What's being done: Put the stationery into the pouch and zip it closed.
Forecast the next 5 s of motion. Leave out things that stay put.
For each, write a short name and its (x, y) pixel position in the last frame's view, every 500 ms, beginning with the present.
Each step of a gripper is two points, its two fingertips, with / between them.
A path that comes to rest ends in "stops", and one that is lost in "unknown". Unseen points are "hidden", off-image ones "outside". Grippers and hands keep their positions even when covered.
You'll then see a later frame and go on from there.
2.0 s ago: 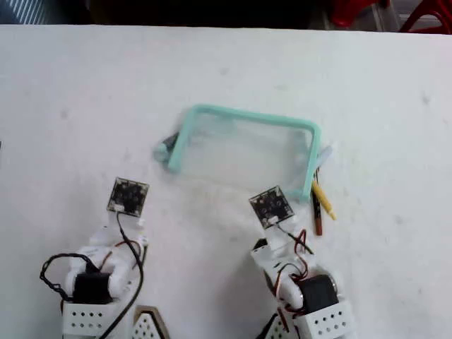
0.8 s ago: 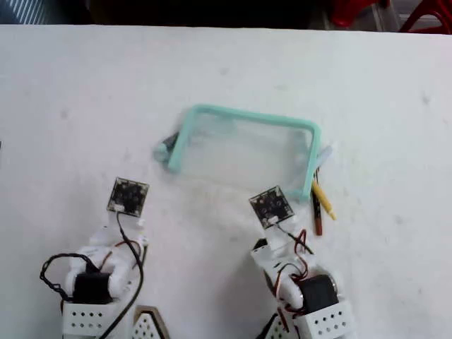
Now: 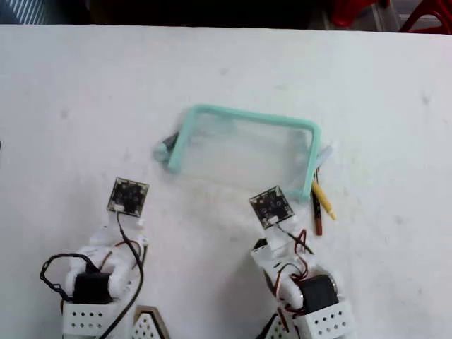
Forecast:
left gripper: (123, 227)/(134, 230) (123, 227)/(134, 230) (122, 226)/(133, 228) (121, 224)/(132, 226) (118, 208)/(130, 209) (115, 186)/(130, 189) (134, 184)/(148, 192) (124, 188)/(140, 193) (125, 189)/(141, 193) stops
right gripper: (261, 239)/(275, 234) (261, 239)/(275, 234) (261, 239)/(275, 234) (261, 239)/(275, 234) (261, 239)/(275, 234) (261, 239)/(275, 234) (270, 188)/(292, 184) (284, 196)/(335, 191) (288, 195)/(340, 191) (292, 194)/(344, 192) (292, 195)/(346, 187)

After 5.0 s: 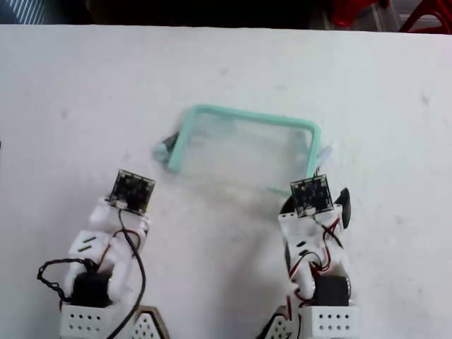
left gripper: (128, 189)/(143, 194) (126, 169)/(142, 172) (124, 155)/(141, 157) (119, 150)/(137, 152) (109, 145)/(129, 147) (103, 149)/(122, 148) (74, 165)/(93, 160) (81, 181)/(100, 177) (88, 198)/(107, 194) (72, 212)/(91, 207) (56, 226)/(74, 219)
right gripper: (292, 195)/(346, 187) (292, 195)/(346, 187) (292, 195)/(346, 187) (292, 195)/(346, 187) (292, 195)/(346, 187) (292, 195)/(346, 187) (285, 197)/(340, 183) (264, 199)/(313, 172) (233, 188)/(268, 157) (196, 170)/(219, 140) (160, 152)/(169, 124)

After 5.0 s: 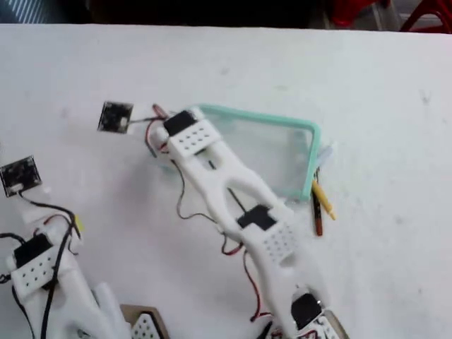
clear pouch with teal trim: (244, 152) (246, 150) (249, 150) (230, 140) (182, 113) (219, 117) (173, 109) (202, 127) (203, 140) (223, 192) (206, 220)
left gripper: (56, 226)/(74, 219) (59, 225)/(76, 218) (59, 225)/(76, 218) (59, 226)/(77, 219) (60, 227)/(78, 220) (60, 227)/(78, 220) (75, 210)/(103, 210) (77, 170)/(111, 190) (96, 165)/(147, 202) (93, 182)/(157, 227) (120, 194)/(175, 247)
right gripper: (160, 152)/(169, 124) (169, 149)/(174, 130) (172, 145)/(174, 134) (175, 108)/(182, 97) (179, 58)/(191, 47) (196, 39)/(210, 25) (192, 47)/(208, 31) (189, 52)/(204, 37) (194, 75)/(210, 55) (202, 115)/(217, 87) (192, 154)/(205, 124)

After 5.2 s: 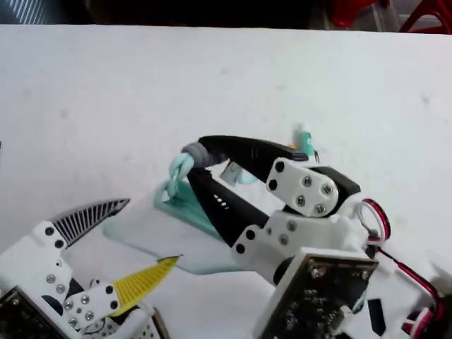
clear pouch with teal trim: (199, 232) (191, 231) (208, 178) (237, 159) (233, 162) (219, 162) (201, 170) (193, 171) (188, 169) stops
left gripper: (131, 199)/(183, 255) (146, 193)/(188, 245) (172, 174)/(188, 198) (213, 150)/(220, 167) (200, 157)/(228, 174) (178, 155)/(213, 177) (162, 169)/(199, 180) (160, 173)/(188, 179) (158, 176)/(177, 177) stops
right gripper: (189, 169)/(200, 139) (172, 194)/(181, 163) (174, 161)/(186, 134) (214, 113)/(227, 97) (206, 119)/(218, 104) (190, 125)/(203, 111) (176, 134)/(189, 121) (176, 131)/(189, 118) (179, 124)/(191, 111) (210, 93)/(222, 81) (218, 82)/(230, 71)

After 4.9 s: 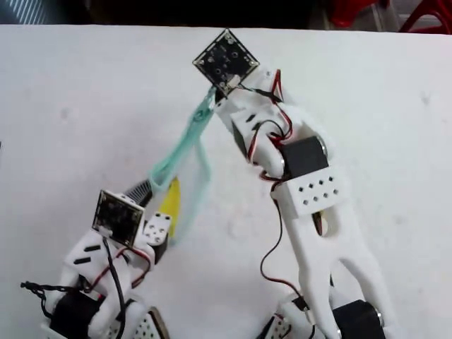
clear pouch with teal trim: (186, 168) (186, 168) (185, 168) (184, 169) (186, 168) (196, 164) (197, 164) (195, 164) (192, 165) (186, 166) (179, 164)
left gripper: (157, 177)/(177, 177) (157, 177)/(177, 177) (157, 177)/(177, 177) (157, 177)/(177, 177) (158, 176)/(182, 179) (166, 176)/(204, 189) (169, 178)/(208, 193) (165, 179)/(202, 189) (163, 179)/(198, 187) (157, 176)/(188, 182) (147, 171)/(183, 175)
right gripper: (218, 82)/(230, 71) (220, 82)/(234, 70) (209, 100)/(250, 55) (222, 140)/(266, 102) (250, 163)/(287, 141) (249, 172)/(285, 152) (261, 167)/(297, 150) (264, 166)/(300, 151) (272, 165)/(307, 152) (285, 165)/(318, 154) (276, 169)/(304, 153)

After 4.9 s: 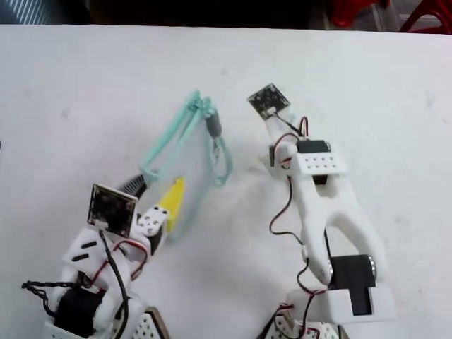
clear pouch with teal trim: (179, 165) (177, 163) (177, 163) (177, 163) (177, 163) (177, 163) (177, 164) (184, 163) (196, 164) (198, 164) (205, 169)
white and pale blue pen: (301, 171) (299, 174) (272, 197) (271, 198) (271, 198) (276, 197) (288, 166) (294, 113) (189, 132) (159, 129) (184, 127)
left gripper: (148, 172)/(184, 176) (144, 170)/(181, 173) (144, 170)/(181, 173) (144, 170)/(181, 173) (144, 170)/(181, 173) (144, 170)/(181, 173) (145, 171)/(186, 175) (154, 174)/(200, 183) (167, 173)/(205, 194) (166, 173)/(204, 194) (166, 172)/(203, 189)
right gripper: (276, 169)/(305, 153) (275, 172)/(302, 154) (269, 174)/(294, 158) (259, 177)/(280, 166) (258, 180)/(272, 173) (262, 179)/(274, 173) (274, 148)/(286, 143) (280, 101)/(295, 95) (166, 122)/(184, 105) (136, 120)/(150, 105) (164, 117)/(179, 104)

